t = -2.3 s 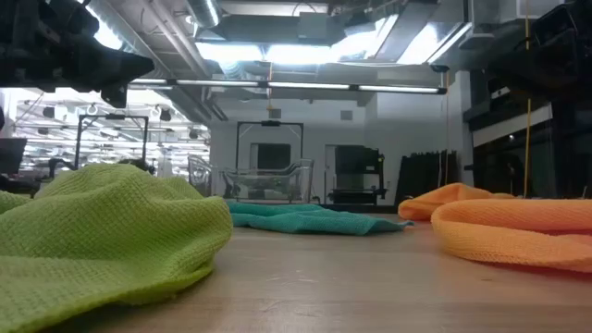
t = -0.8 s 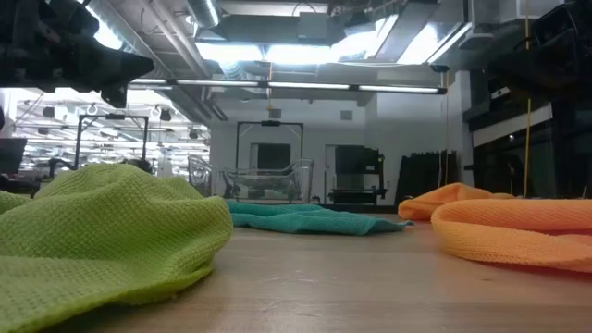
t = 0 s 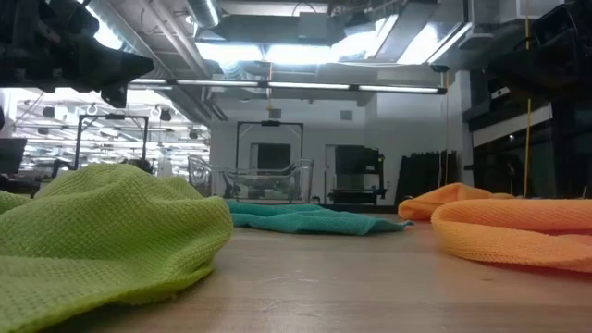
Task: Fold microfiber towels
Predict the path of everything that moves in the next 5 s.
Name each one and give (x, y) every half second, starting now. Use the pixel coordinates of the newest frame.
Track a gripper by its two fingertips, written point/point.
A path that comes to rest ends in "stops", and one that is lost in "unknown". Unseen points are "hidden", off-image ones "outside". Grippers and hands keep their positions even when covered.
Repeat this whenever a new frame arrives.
robot's left gripper: (152, 65)/(152, 65) (152, 65)/(152, 65) (152, 65)/(152, 65) (152, 65)/(152, 65) (152, 65)/(152, 65) outside (148, 26)/(148, 26) (145, 10)/(145, 9) outside outside outside
robot's right gripper: (495, 61)/(488, 65) (495, 61)/(488, 65) (495, 61)/(488, 65) (490, 59)/(484, 63) (476, 43)/(471, 50) (468, 45)/(464, 51) (461, 46)/(458, 54) (464, 37)/(460, 48) outside/(477, 5) outside/(446, 9) (437, 75)/(418, 98)

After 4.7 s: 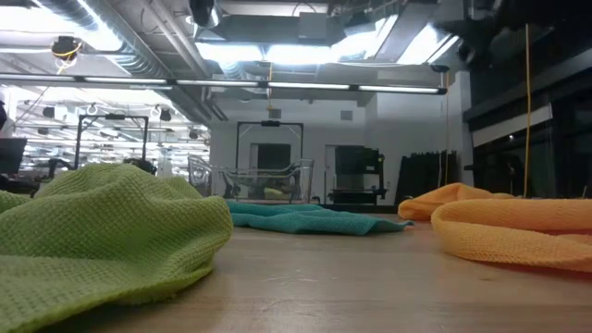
teal microfiber towel: (287, 218) (287, 218) (287, 218) (288, 217) (292, 213) (296, 185) (301, 151) (292, 136) (267, 150) (269, 177) (270, 185)
robot's left gripper: outside outside outside outside outside outside (289, 53)/(294, 44) (285, 73)/(291, 68) (261, 106)/(265, 97) (252, 105)/(257, 95) (254, 173)/(260, 168)
robot's right gripper: outside/(431, 30) (425, 140)/(407, 149) (418, 230)/(400, 225) (406, 241)/(396, 237) (380, 199)/(380, 199) (299, 40)/(299, 40) (312, 22)/(312, 22) outside (293, 25)/(293, 25) (308, 72)/(308, 72) (294, 77)/(294, 77)

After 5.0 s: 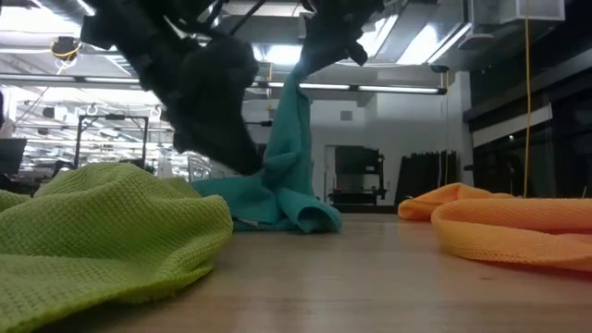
teal microfiber towel: (270, 185) (272, 188) (272, 191) (272, 192) (272, 193) (272, 193) (266, 169) (253, 119) (260, 86) (260, 107) (243, 164)
robot's left gripper: (250, 177)/(256, 172) (210, 185)/(215, 185) (259, 192)/(262, 189) (252, 209)/(252, 211) (246, 219)/(243, 219) (241, 223)/(240, 223) (256, 132)/(256, 132) (201, 33)/(201, 33) outside outside (208, 85)/(208, 85)
robot's right gripper: (295, 77)/(295, 77) (308, 92)/(308, 92) (304, 109)/(304, 109) (303, 109)/(303, 109) (304, 110)/(304, 110) (303, 109)/(303, 109) (318, 116)/(318, 116) (369, 42)/(369, 42) (381, 6)/(381, 6) (374, 9)/(374, 9) (324, 113)/(324, 113)

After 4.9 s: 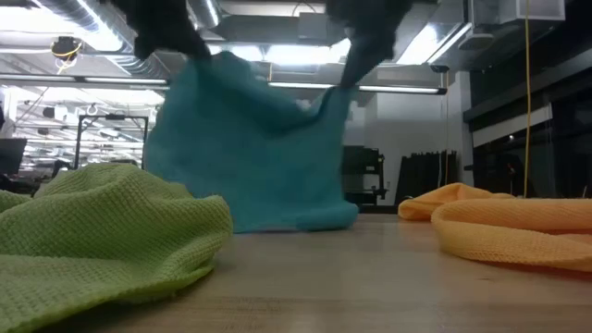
teal microfiber towel: (248, 160) (231, 176) (221, 195) (216, 212) (218, 220) stops
robot's left gripper: (211, 63)/(211, 63) (199, 100)/(199, 100) (159, 118)/(158, 118) (145, 125)/(144, 120) (120, 132)/(116, 121) (92, 178)/(87, 171) (98, 201)/(91, 201) (96, 219)/(88, 221) (89, 219)/(79, 218) (94, 228)/(79, 234) (81, 235)/(76, 237)
robot's right gripper: (338, 94)/(338, 94) (321, 115)/(321, 115) (319, 105)/(320, 106) (348, 132)/(351, 139) (316, 127)/(319, 135) (331, 176)/(329, 182) (328, 195)/(319, 201) (327, 225)/(315, 227) (317, 238)/(307, 235) (325, 246)/(315, 238) (323, 244)/(321, 242)

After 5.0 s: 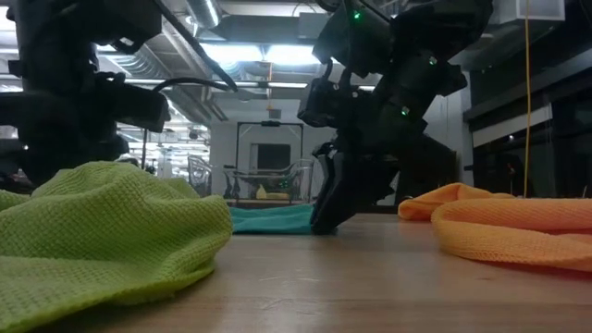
teal microfiber towel: (215, 220) (185, 189) (226, 131) (222, 132) (219, 132) (225, 152) (230, 174) (228, 173) (240, 111) (248, 86) (233, 189)
robot's left gripper: (81, 235)/(76, 237) (81, 156)/(81, 156) (157, 20)/(157, 20) outside outside (171, 111)/(171, 111) (172, 116)/(172, 116) (162, 142)/(162, 142) outside (165, 2)/(165, 2) (172, 143)/(172, 143)
robot's right gripper: (323, 244)/(321, 242) (325, 166)/(324, 166) (327, 50)/(327, 50) outside (328, 27)/(328, 27) (310, 116)/(310, 116) (313, 130)/(313, 130) (336, 178)/(336, 178) (379, 22)/(379, 22) (340, 46)/(340, 46) (306, 142)/(306, 142)

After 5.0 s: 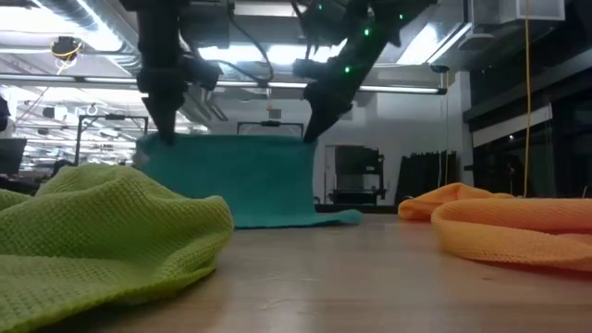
teal microfiber towel: (233, 189) (233, 188) (228, 192) (228, 192) (233, 211) (235, 216) (235, 216) (235, 216) (235, 216) (238, 215) (229, 217)
robot's left gripper: (172, 143)/(172, 143) (177, 141)/(177, 141) (170, 151)/(170, 151) (173, 144)/(172, 144) (166, 143)/(165, 137) (193, 74)/(195, 63) (190, 40)/(193, 29) (190, 52)/(192, 42) (188, 58)/(190, 48) stops
robot's right gripper: (306, 142)/(306, 142) (318, 153)/(318, 153) (338, 185)/(338, 185) (340, 189)/(340, 188) (372, 184)/(368, 183) (327, 131)/(326, 135) (295, 185)/(298, 187) (299, 199)/(304, 196) (300, 198)/(304, 201) (314, 219)/(323, 219) (307, 219)/(316, 230)

